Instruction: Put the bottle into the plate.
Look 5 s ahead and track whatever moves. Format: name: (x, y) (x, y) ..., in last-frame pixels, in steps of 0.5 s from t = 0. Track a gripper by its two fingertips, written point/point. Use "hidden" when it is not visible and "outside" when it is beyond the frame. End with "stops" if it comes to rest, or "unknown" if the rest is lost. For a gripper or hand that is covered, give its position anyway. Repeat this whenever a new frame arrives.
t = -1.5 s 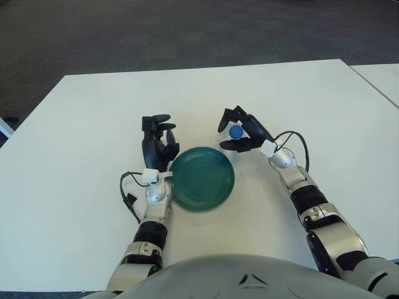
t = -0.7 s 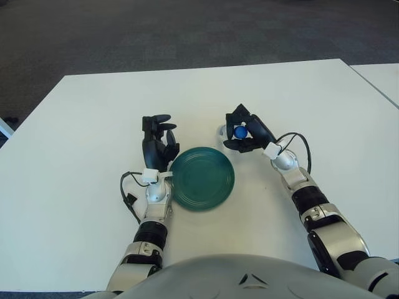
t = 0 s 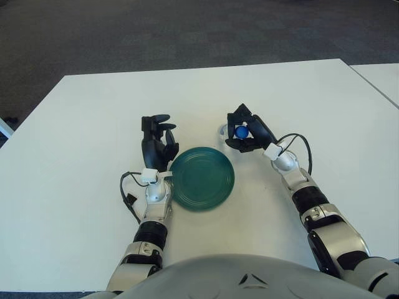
clear water bottle with blue cap: (233, 133) (235, 138) (237, 143) stops
right gripper: (225, 141)/(231, 138) (226, 138)/(232, 135) (228, 135)/(234, 133) (229, 130)/(235, 128) (231, 125)/(236, 124) (232, 126)/(236, 124) (236, 126)/(232, 119) (240, 129)/(228, 103) (240, 134)/(228, 102) (247, 137)/(234, 104) (250, 146)/(235, 115)

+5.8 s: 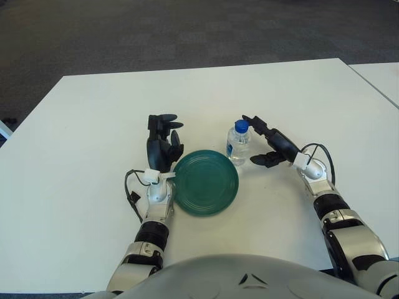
clear water bottle with blue cap: (238, 145) (238, 145) (239, 145) (239, 148) (245, 152) (251, 160) (261, 169) (261, 169) (263, 166) (264, 161) (264, 160)
round green plate: (205, 183) (205, 183) (205, 183) (206, 185) (209, 190) (211, 196) (213, 202) stops
right gripper: (250, 158)/(238, 124) (250, 161)/(239, 125) (251, 163)/(240, 125) (249, 165)/(236, 127) (251, 169)/(235, 130) (258, 182)/(240, 137) (272, 194)/(252, 145) (271, 190)/(251, 146) (267, 177)/(258, 147) (266, 169)/(261, 142) (264, 169)/(262, 141)

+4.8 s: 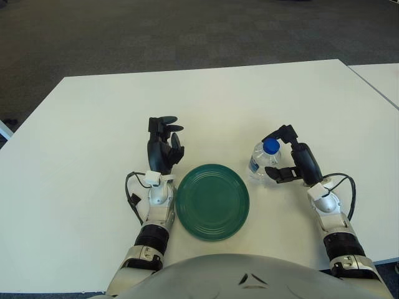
clear water bottle with blue cap: (264, 160) (264, 159) (261, 156) (256, 145) (251, 136) (247, 147) (240, 160) (233, 172) (233, 181) (234, 186) (235, 189)
right gripper: (265, 168)/(262, 141) (262, 169)/(262, 141) (259, 165)/(260, 136) (255, 155)/(256, 127) (251, 150)/(252, 120) (248, 163)/(247, 131) (245, 177)/(240, 143) (241, 191)/(234, 155) (243, 199)/(232, 163) (244, 203)/(231, 169) (244, 205)/(231, 172)

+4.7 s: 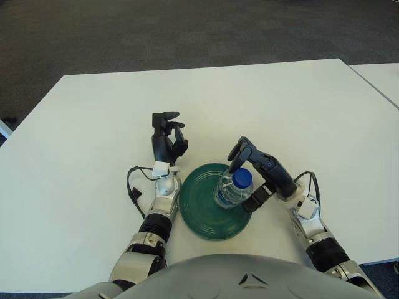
clear water bottle with blue cap: (234, 189) (236, 189) (238, 191) (242, 195) (243, 194) (243, 191) (243, 191) (241, 184) stops
round green plate: (215, 201) (218, 201) (219, 201) (222, 203) (224, 203) stops
left gripper: (177, 127)/(180, 114) (179, 128)/(181, 115) (181, 128)/(183, 115) (184, 129)/(186, 115) (185, 130)/(188, 117) (186, 131)/(189, 118) (185, 131)/(188, 119) (184, 131)/(188, 119) (182, 133)/(185, 120) (180, 135)/(183, 121) (179, 135)/(181, 125)
right gripper: (244, 205)/(230, 172) (244, 205)/(231, 172) (246, 206)/(232, 174) (252, 208)/(235, 176) (257, 206)/(233, 168) (260, 204)/(229, 158) (254, 207)/(219, 148) (256, 184)/(229, 123) (260, 162)/(237, 113) (264, 140)/(246, 103) (256, 148)/(243, 121)

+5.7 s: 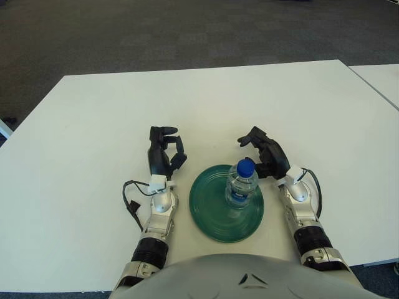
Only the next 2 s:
left gripper: (178, 136)/(178, 130) (177, 137)/(176, 131) (175, 138)/(174, 131) (171, 137)/(170, 132) (167, 137)/(166, 133)
right gripper: (246, 158)/(240, 146) (246, 152)/(240, 144) (244, 142)/(239, 138) (247, 140)/(241, 131) (249, 138)/(243, 124)

